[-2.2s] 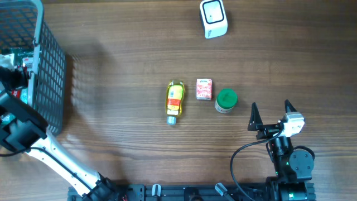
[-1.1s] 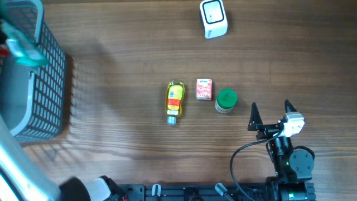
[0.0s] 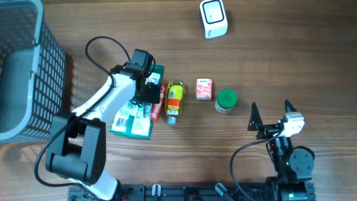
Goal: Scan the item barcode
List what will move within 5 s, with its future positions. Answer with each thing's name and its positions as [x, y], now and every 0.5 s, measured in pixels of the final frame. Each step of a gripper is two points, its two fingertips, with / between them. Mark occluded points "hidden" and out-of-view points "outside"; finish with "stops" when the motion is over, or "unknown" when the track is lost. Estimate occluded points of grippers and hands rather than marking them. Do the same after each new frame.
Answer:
yellow bottle with silver cap: [175, 102] [175, 102] [175, 102] [175, 102] hidden hidden hidden hidden hidden [205, 118] [203, 118]
robot's left gripper: [129, 96]/[153, 98] [98, 78]/[124, 71] [92, 79]/[118, 70] stops
robot's right gripper: [255, 104]/[285, 102] [255, 104]/[285, 102] [255, 104]/[283, 102] [258, 73]/[288, 78] [175, 108]/[197, 110] [162, 120]/[179, 121] [165, 120]/[178, 121] [178, 119]/[185, 119] [184, 106]/[192, 105] [211, 130]/[219, 128] [203, 140]/[222, 136]

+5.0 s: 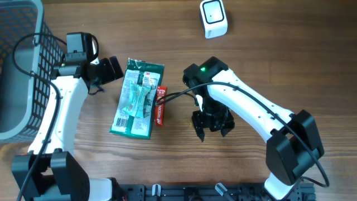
yellow bottle with silver cap: [203, 118] [203, 117] [202, 117] [201, 116] [197, 111] [191, 104] [190, 104] stops
robot's right gripper: [203, 140]/[222, 136] [186, 94]/[217, 90] [194, 89]/[215, 110] [191, 103]/[208, 123] [189, 100]/[201, 111] [177, 92]/[197, 95] [183, 96]/[199, 99] [178, 100]/[205, 96] [179, 98]/[197, 99] [176, 99]/[200, 93] [176, 98]/[200, 95]

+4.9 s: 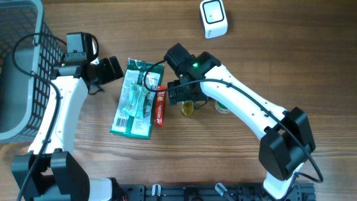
yellow bottle with silver cap: [188, 103] [188, 103] [188, 103] [188, 103] [188, 103] [188, 103] [192, 93] [187, 88] [187, 89] [191, 84] [204, 50]
robot's right gripper: [176, 98]/[201, 95] [178, 98]/[200, 96] [176, 100]/[198, 98] [178, 101]/[197, 100] [176, 99]/[197, 97] [180, 99]/[194, 98] [197, 72]/[207, 73] [197, 79]/[198, 78] [197, 80]/[199, 79] [199, 82]/[203, 81] [233, 36]/[246, 35]

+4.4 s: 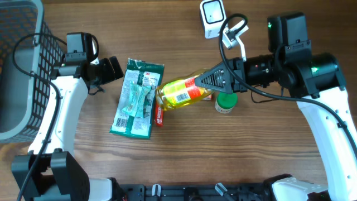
yellow bottle with silver cap: [189, 90] [202, 57] [215, 23] [216, 5] [211, 3] [225, 3] [279, 32] [310, 60] [301, 68] stops
robot's right gripper: [197, 81]/[199, 79] [234, 50]/[246, 49] [213, 4]/outside [201, 7]/[207, 1] [199, 10]/[204, 3] [208, 12]/[213, 6] [295, 27]/[307, 31] [309, 51]/[319, 57] [296, 58]/[316, 68] [244, 63]/[272, 72] [215, 97]/[238, 105]

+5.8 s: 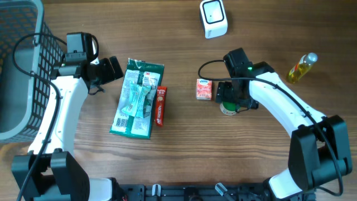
white jar with green lid: [230, 103] [232, 103] [231, 103] [229, 102] [229, 101] [229, 100] [225, 98] [207, 111] [201, 112] hidden hidden
robot's right gripper: [222, 99]/[246, 104] [223, 103]/[243, 107] [218, 102]/[238, 110] [222, 100]/[235, 112] [216, 99]/[241, 102] [218, 100]/[240, 102] [216, 97]/[233, 101] [193, 107]/[204, 122] [191, 104]/[202, 119] [225, 48]/[245, 49] [205, 6]/[223, 1]

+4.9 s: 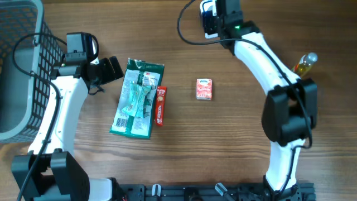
white jar with green lid: hidden hidden hidden hidden hidden [262, 102] [273, 103] [291, 107] hidden hidden [291, 107]
robot's right gripper: [208, 15]/[225, 12] outside outside [246, 49]/[265, 50] [251, 98]/[269, 101] [250, 80]/[250, 80] [261, 98]/[264, 99] [247, 82]/[250, 83] [203, 82]/[209, 84] [195, 81]/[197, 81] [207, 105]/[209, 105]

